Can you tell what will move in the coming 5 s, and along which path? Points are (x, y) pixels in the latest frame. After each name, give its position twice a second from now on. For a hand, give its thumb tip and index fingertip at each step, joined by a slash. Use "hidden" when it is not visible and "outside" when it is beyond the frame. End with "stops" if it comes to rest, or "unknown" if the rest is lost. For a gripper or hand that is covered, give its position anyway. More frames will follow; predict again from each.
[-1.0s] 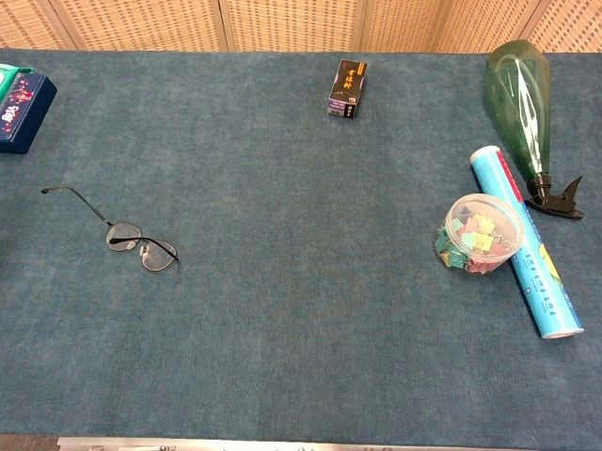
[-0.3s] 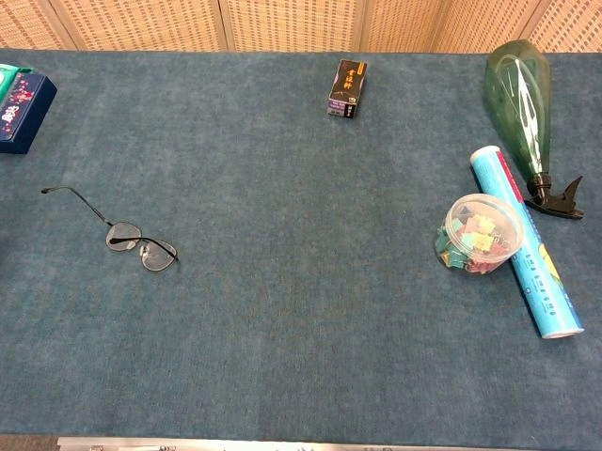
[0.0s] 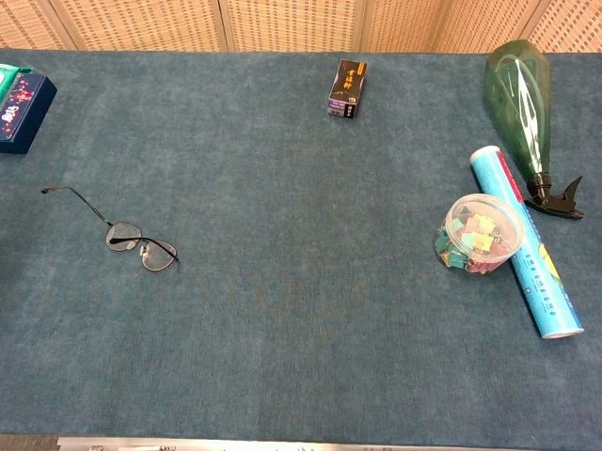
left robot hand: outside outside (22, 168)/(24, 84) (62, 170)/(68, 88) (85, 178)/(96, 98) (115, 196)/(131, 121) (135, 217)/(158, 148) (147, 231)/(174, 167) (151, 241)/(180, 181) (124, 222)/(150, 154) (61, 207)/(73, 125)

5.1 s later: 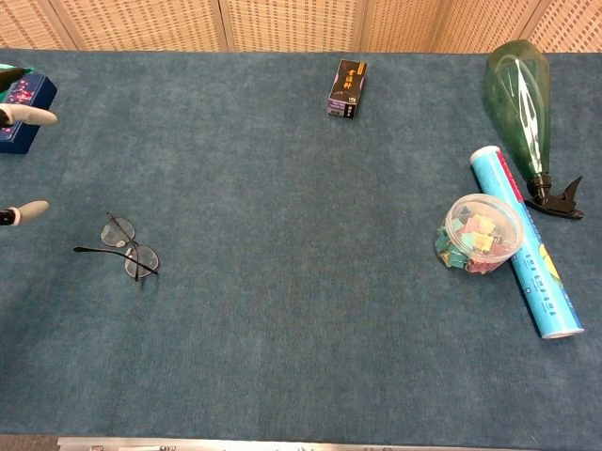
left robot hand: (47, 205)/(56, 119) (56, 218)/(54, 116) (90, 239)/(94, 133) (118, 249)/(130, 148) (126, 243)/(139, 147) (124, 232)/(134, 143) (129, 226)/(141, 145) (139, 230)/(154, 152) (146, 235)/(164, 163) (150, 239)/(169, 168) (149, 238)/(169, 166)

